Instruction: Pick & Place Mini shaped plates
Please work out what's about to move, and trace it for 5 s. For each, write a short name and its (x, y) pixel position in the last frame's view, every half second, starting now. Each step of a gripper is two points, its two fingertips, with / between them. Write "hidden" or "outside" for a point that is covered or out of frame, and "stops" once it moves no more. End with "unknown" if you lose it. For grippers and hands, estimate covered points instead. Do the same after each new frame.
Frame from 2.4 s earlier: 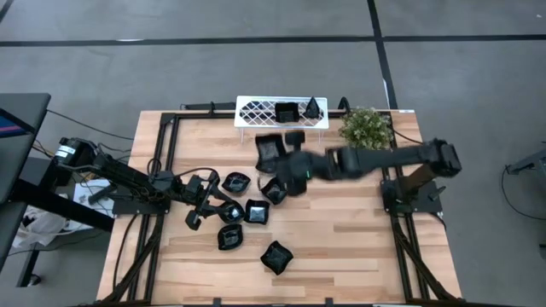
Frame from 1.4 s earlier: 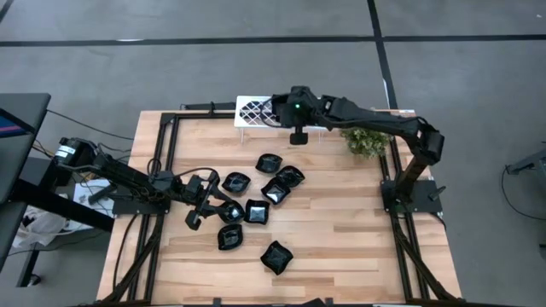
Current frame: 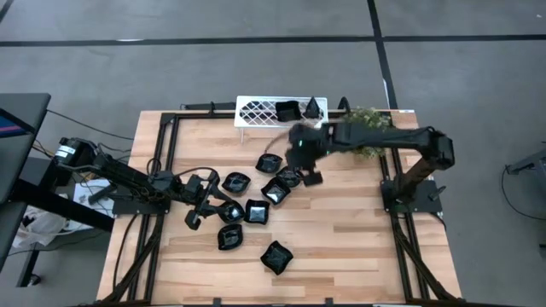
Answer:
black square mini plate: (276, 191) (276, 191) (276, 191) (276, 191) (276, 190) (276, 190) (278, 187) (280, 176) (285, 132) (288, 114) (288, 109)
robot's left gripper: (232, 201)/(228, 210) (232, 201)/(227, 210) (232, 201)/(227, 210) (230, 200)/(226, 209) (230, 200)/(226, 209) (233, 198)/(229, 207) (230, 196)/(227, 204) (225, 195)/(220, 203) stops
robot's right gripper: (292, 167)/(291, 163) (285, 198)/(284, 195) (282, 202)/(281, 199) (283, 205)/(279, 199) (284, 204)/(280, 197) (283, 200)/(282, 198) (283, 199)/(283, 199) (288, 192)/(288, 192) (289, 136)/(289, 136) (291, 120)/(291, 120) (289, 119)/(289, 119)

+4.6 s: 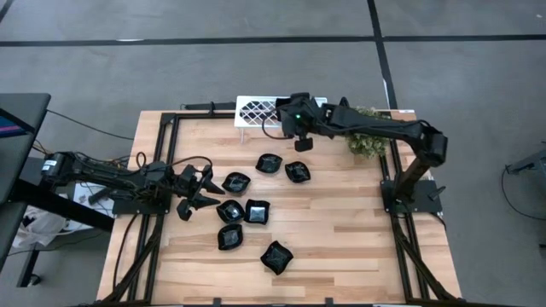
robot's right gripper: (290, 120)/(290, 120) (289, 119)/(289, 119) (289, 120)/(289, 118) (289, 113)/(290, 108) (280, 144)/(280, 140) (287, 186)/(287, 182) (282, 220)/(283, 216) (276, 249)/(276, 245) (281, 247)/(281, 241) (282, 249)/(284, 237) (281, 249)/(282, 236)

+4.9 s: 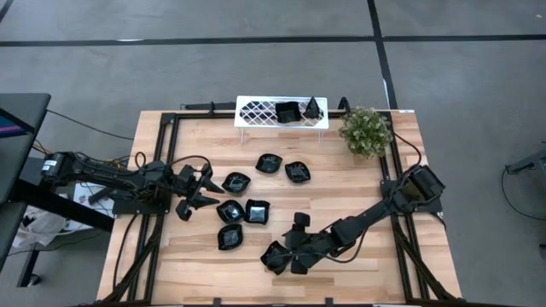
black square mini plate: (276, 258) (276, 258) (277, 257) (277, 253) (276, 245) (278, 199) (280, 153) (282, 107) (286, 109) stops
robot's right gripper: (281, 249)/(282, 236) (281, 251)/(282, 239) (281, 249)/(282, 241) (282, 248)/(282, 248) (279, 230)/(279, 230) (289, 135)/(289, 135) (298, 106)/(298, 106) (292, 107)/(292, 107) (296, 107)/(297, 107) (297, 103)/(300, 102) (292, 124)/(295, 121)

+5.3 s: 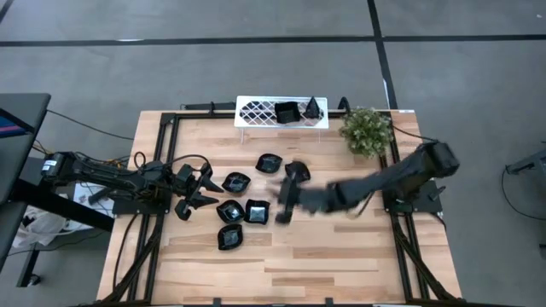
black square mini plate: (257, 211) (257, 211) (257, 211) (257, 211) (257, 211) (257, 211) (257, 211) (255, 202) (258, 191) stops
robot's right gripper: (265, 189)/(267, 185) (255, 222)/(256, 218) (256, 237)/(255, 232) (258, 234)/(257, 229) (256, 230)/(255, 220) (257, 234)/(256, 227) (258, 231)/(256, 224) (257, 232)/(255, 224) (254, 231)/(253, 224) (255, 214)/(255, 208) (252, 212)/(252, 205)

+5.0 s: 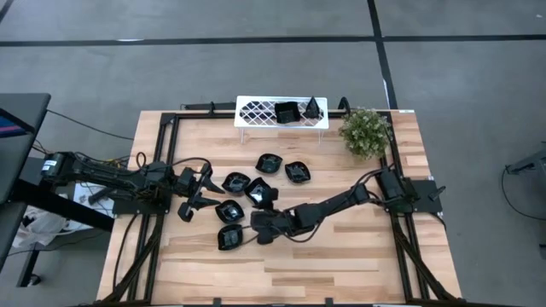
black square mini plate: (258, 191) (258, 191) (258, 189) (257, 188) (255, 188) (260, 186) (270, 158) (276, 140) (281, 126) (287, 113) (287, 113)
robot's right gripper: (252, 212)/(252, 205) (250, 207)/(251, 200) (252, 202)/(254, 196) (253, 201)/(253, 198) (253, 200)/(253, 199) (260, 197)/(260, 197) (272, 170)/(272, 170) (285, 121)/(285, 121) (287, 121)/(287, 121) (291, 118)/(291, 113) (295, 115)/(296, 108)

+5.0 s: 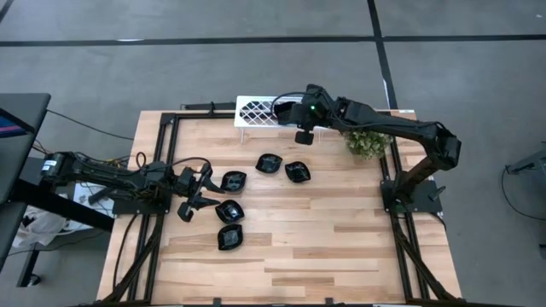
robot's left gripper: (224, 194)/(220, 203) (224, 193)/(220, 202) (224, 193)/(220, 202) (223, 192)/(219, 201) (222, 191)/(218, 200) (224, 179)/(222, 189) (232, 165)/(232, 174) (235, 172)/(234, 180) (236, 179)/(236, 186) (232, 181)/(233, 189) (226, 183)/(227, 191)
robot's right gripper: (295, 115)/(296, 108) (298, 149)/(299, 142) (286, 179)/(288, 172) (274, 193)/(275, 186) (282, 196)/(282, 189) (291, 193)/(291, 187) (295, 184)/(293, 177) (288, 179)/(287, 172) (290, 179)/(290, 173) (289, 197)/(289, 190) (289, 207)/(289, 200)

